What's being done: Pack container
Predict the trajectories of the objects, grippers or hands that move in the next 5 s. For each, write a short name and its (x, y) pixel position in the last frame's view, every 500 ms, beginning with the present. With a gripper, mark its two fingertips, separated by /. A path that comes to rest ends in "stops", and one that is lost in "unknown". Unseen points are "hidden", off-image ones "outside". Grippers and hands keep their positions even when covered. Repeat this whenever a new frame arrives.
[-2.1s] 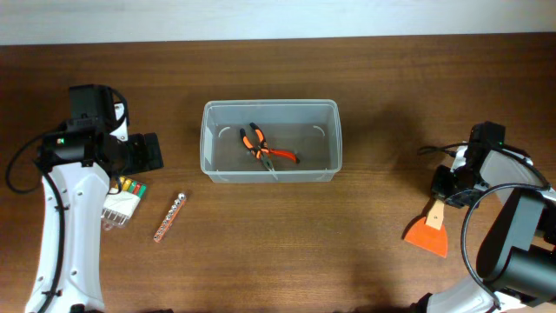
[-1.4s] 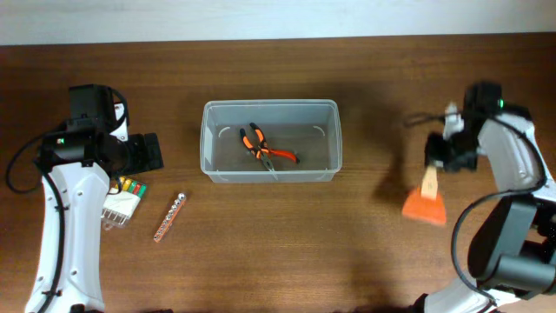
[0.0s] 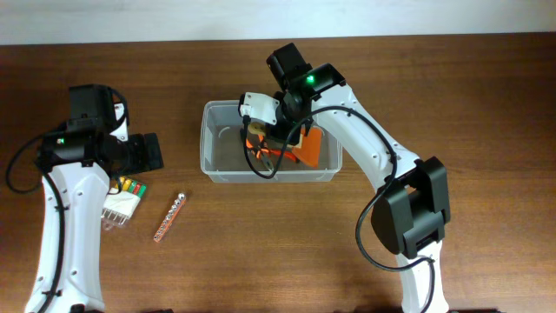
orange scraper with wooden handle: (286, 143) (279, 149) (271, 156) stops
robot's left gripper: (106, 167)/(154, 156) (106, 167)/(154, 156) (98, 165)/(150, 161) (162, 176)/(208, 198) (121, 185)/(179, 195) (133, 175)/(178, 182) (153, 197)/(192, 205) (156, 207)/(194, 215) (157, 209)/(190, 216) (168, 210)/(181, 213) (173, 210)/(178, 212)
robot's right gripper: (269, 135)/(269, 133) (267, 147)/(270, 125) (293, 108)/(316, 67) (443, 84)/(495, 84) (436, 124)/(482, 132) (430, 130)/(473, 139) stops

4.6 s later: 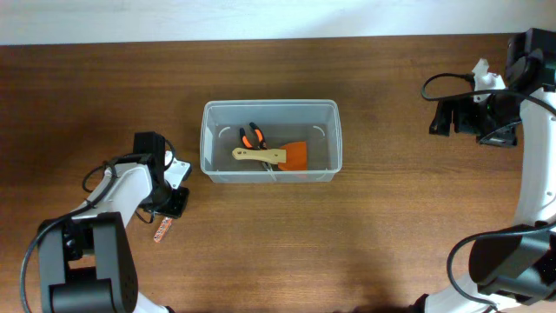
orange socket rail: (170, 217) (171, 218) (186, 186) (215, 116) (242, 129) (270, 143) (278, 136) stops
robot's left gripper: (169, 210)/(180, 213) (173, 210)/(178, 212) (166, 181)/(171, 182) (227, 94)/(231, 99) (278, 115)/(280, 119) (277, 127)/(283, 143) (255, 101)/(268, 129) (90, 109)/(148, 131) (59, 191)/(118, 190) (97, 193)/(140, 196) (97, 189)/(138, 197)

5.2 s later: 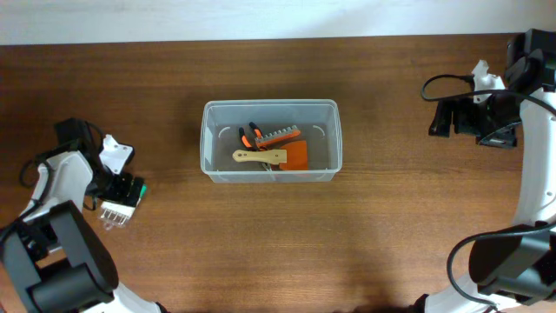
pack of colorful screwdrivers: (123, 203) (123, 203) (121, 204) (125, 188) (142, 144) (160, 101) (257, 105) (256, 130) (255, 131) (251, 132) (249, 132)
robot's left gripper: (100, 191)/(139, 199) (105, 197)/(143, 205) (109, 198)/(139, 205) (111, 199)/(137, 204) (109, 182)/(136, 187) (150, 80)/(178, 99) (251, 86)/(262, 113) (252, 111)/(262, 134) (252, 111)/(262, 135) (250, 108)/(263, 139) (224, 76)/(249, 112)
robot's right gripper: (430, 132)/(473, 140) (429, 132)/(473, 140) (429, 132)/(473, 140) (429, 132)/(473, 140) (429, 132)/(473, 140) (429, 132)/(473, 140) (429, 132)/(473, 140) (429, 132)/(473, 141) (429, 132)/(473, 141) (429, 132)/(473, 141) (393, 106)/(436, 102)

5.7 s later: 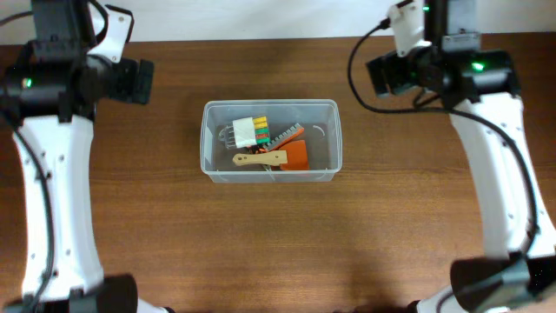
robot's left gripper: (88, 66)/(145, 79) (88, 126)/(148, 135) (99, 183)/(158, 185) (105, 189)/(162, 192) (121, 222)/(173, 228) (125, 233)/(175, 239) (125, 233)/(175, 239) (125, 233)/(175, 239) (125, 233)/(175, 239) (125, 233)/(175, 239) (155, 207)/(204, 223)
robot's right gripper: (375, 72)/(421, 52) (404, 132)/(457, 114) (402, 199)/(453, 189) (416, 217)/(469, 215) (417, 218)/(470, 215) (410, 207)/(462, 206) (397, 188)/(445, 186) (396, 190)/(442, 190) stops

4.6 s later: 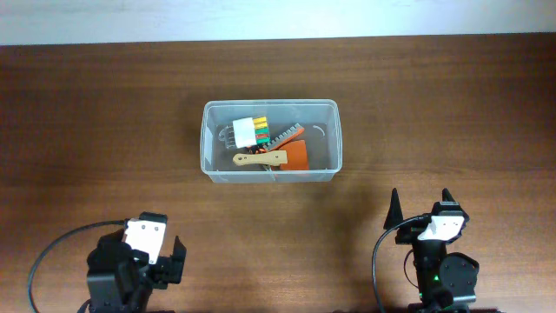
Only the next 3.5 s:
robot's left gripper: (126, 232)/(176, 239) (154, 201)/(203, 215) (133, 197)/(182, 195) (122, 204)/(169, 194) (126, 203)/(173, 194) stops

